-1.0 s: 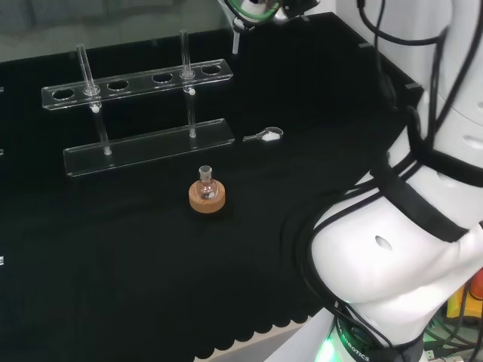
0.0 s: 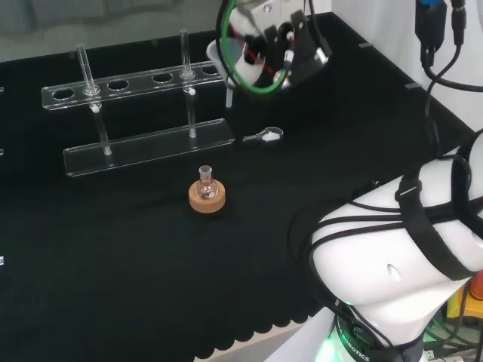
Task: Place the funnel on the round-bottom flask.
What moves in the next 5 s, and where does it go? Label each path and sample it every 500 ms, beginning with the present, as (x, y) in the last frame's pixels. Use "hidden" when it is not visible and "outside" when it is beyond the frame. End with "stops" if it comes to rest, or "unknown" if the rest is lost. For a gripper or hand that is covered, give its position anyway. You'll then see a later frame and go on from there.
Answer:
translucent plastic funnel: (228, 68) (225, 94) (216, 111) (207, 120) (202, 127) (184, 134) (186, 135) (188, 133) (192, 130) (198, 132) (200, 135)
robot's hand: (243, 60) (239, 89) (229, 106) (215, 113) (213, 122) (196, 126) (197, 128) (200, 125) (204, 123) (214, 127) (213, 128)

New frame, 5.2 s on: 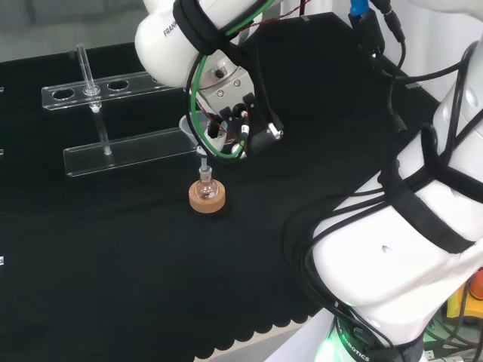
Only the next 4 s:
translucent plastic funnel: (200, 136) (202, 138) (205, 141) (207, 145) (205, 148) (205, 150) stops
robot's hand: (212, 129) (213, 131) (219, 135) (219, 140) (216, 144) (217, 145) (209, 144) (203, 143) (202, 128)

